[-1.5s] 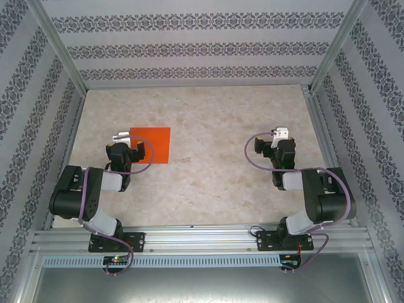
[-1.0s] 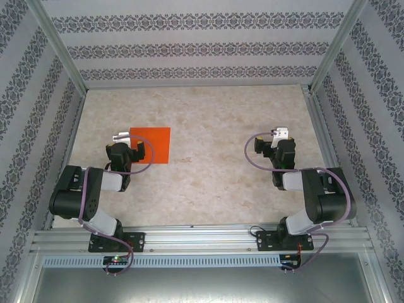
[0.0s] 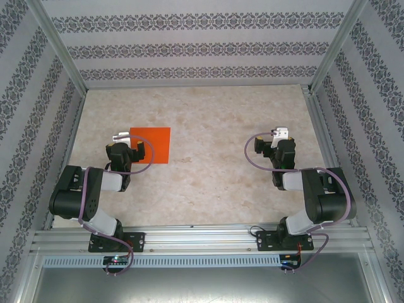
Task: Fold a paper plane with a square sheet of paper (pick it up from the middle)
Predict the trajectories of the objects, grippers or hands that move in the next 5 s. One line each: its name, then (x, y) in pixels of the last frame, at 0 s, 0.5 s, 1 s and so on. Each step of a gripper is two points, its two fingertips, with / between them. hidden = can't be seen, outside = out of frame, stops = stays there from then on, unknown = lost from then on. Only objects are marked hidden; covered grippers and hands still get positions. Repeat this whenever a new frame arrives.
orange square paper sheet: (148, 145) (148, 145) (148, 145) (148, 145) (150, 146) (178, 156) (194, 161) (196, 162) (202, 164) stops
robot's left gripper: (116, 144)/(138, 143) (116, 144)/(138, 143) (113, 130)/(136, 129) (132, 139)/(151, 131) (153, 157)/(170, 148) (192, 168)/(209, 160) (167, 156)/(185, 147) (142, 165)/(162, 157) (142, 171)/(162, 165) (151, 173)/(170, 168) (156, 175)/(175, 170)
robot's right gripper: (261, 137)/(282, 138) (261, 137)/(283, 138) (263, 131)/(286, 132) (250, 146)/(267, 152) (241, 156)/(258, 164) (238, 165)/(255, 173) (217, 168)/(232, 173) (194, 168)/(207, 170) (212, 173)/(225, 173) (200, 157)/(215, 157) (203, 164)/(217, 165)

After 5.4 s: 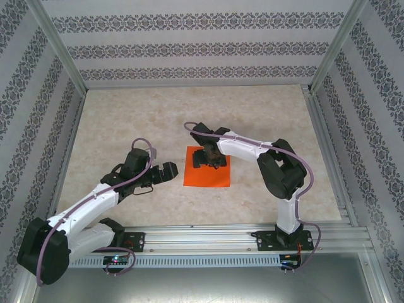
orange square paper sheet: (208, 166) (208, 166) (208, 166) (205, 168) (202, 169) (201, 169) (201, 169) (201, 169) (200, 169) (195, 162) (190, 168)
robot's left gripper: (158, 175)/(176, 170) (155, 174)/(173, 169) (156, 178)/(174, 173) (156, 179)/(174, 174) (155, 180)/(173, 175) (154, 181)/(173, 176) (155, 182)/(174, 177) (155, 183)/(173, 178) (154, 184)/(173, 179) (154, 182)/(172, 177) (161, 183)/(179, 176)
robot's right gripper: (200, 165)/(217, 164) (197, 167)/(218, 163) (198, 168)/(219, 165) (195, 169)/(215, 166) (191, 171)/(211, 166) (191, 170)/(212, 167) (191, 170)/(211, 168) (191, 170)/(209, 168) (193, 169)/(206, 168) (192, 161)/(200, 162) (190, 166)/(197, 170)

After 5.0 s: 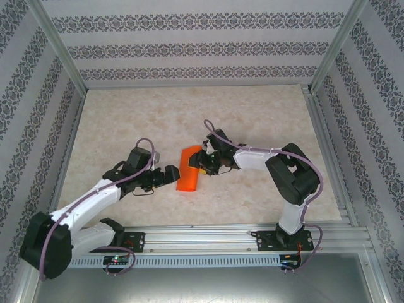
robot's left gripper: (161, 183)/(178, 176) (177, 177)/(191, 171) (189, 175)/(191, 174) (193, 172)/(193, 172) (191, 170)/(192, 170) (174, 172)/(182, 167) (162, 173)/(172, 168) (162, 173)/(172, 168) (162, 174)/(172, 169) (165, 176)/(175, 171) (174, 174)/(177, 172)
robot's right gripper: (190, 165)/(197, 170) (195, 166)/(207, 172) (199, 167)/(210, 173) (202, 164)/(213, 171) (201, 168)/(210, 173) (202, 170)/(211, 174) stops

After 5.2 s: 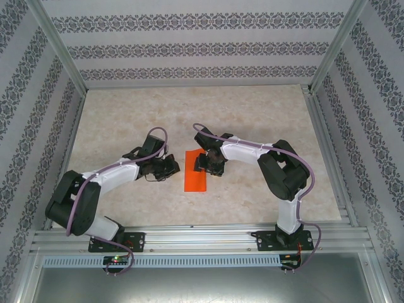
robot's left gripper: (179, 171)/(179, 171) (189, 171)/(190, 171) stops
robot's right gripper: (200, 171)/(213, 174) (200, 171)/(213, 174) (199, 171)/(212, 174) (203, 161)/(215, 165) (202, 159)/(204, 160) (201, 159)/(203, 160) (200, 160)/(202, 161) (198, 167)/(200, 168) (204, 175)/(206, 176) (203, 170)/(205, 171) (203, 180)/(205, 181)

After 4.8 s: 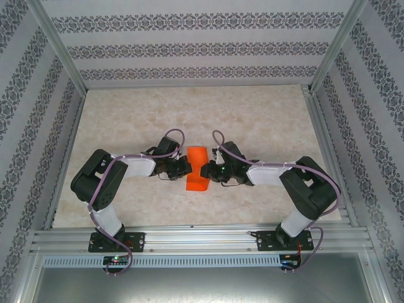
robot's right gripper: (200, 174)/(203, 175) (204, 181)/(206, 182) (203, 188)/(205, 188) (203, 187)/(206, 188) (205, 177)/(207, 178) (201, 168)/(204, 169) (202, 164)/(204, 165) (203, 160)/(205, 161) (204, 151)/(206, 152) (205, 154)/(208, 155) (208, 153)/(210, 154)

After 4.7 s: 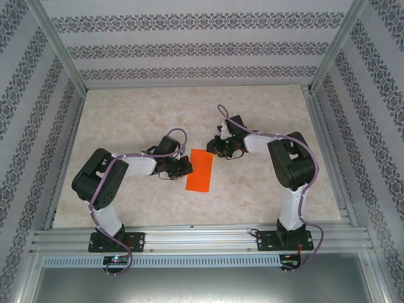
robot's left gripper: (192, 173)/(192, 172) (192, 173)/(192, 173) (192, 173)/(192, 172) (192, 173)/(192, 173) (192, 173)/(192, 172) (192, 173)/(192, 172) (192, 173)/(192, 173) (191, 173)/(192, 173) (174, 173)/(185, 169) (159, 187)/(170, 182) (159, 185)/(171, 178)
robot's right gripper: (207, 151)/(209, 152) (208, 153)/(210, 154) (208, 149)/(210, 150) (209, 151)/(211, 153) (204, 140)/(206, 142) (200, 186)/(202, 187) (204, 190)/(206, 191) (202, 181)/(204, 182) (205, 183)/(208, 184) (208, 186)/(211, 187) (211, 172)/(215, 172)

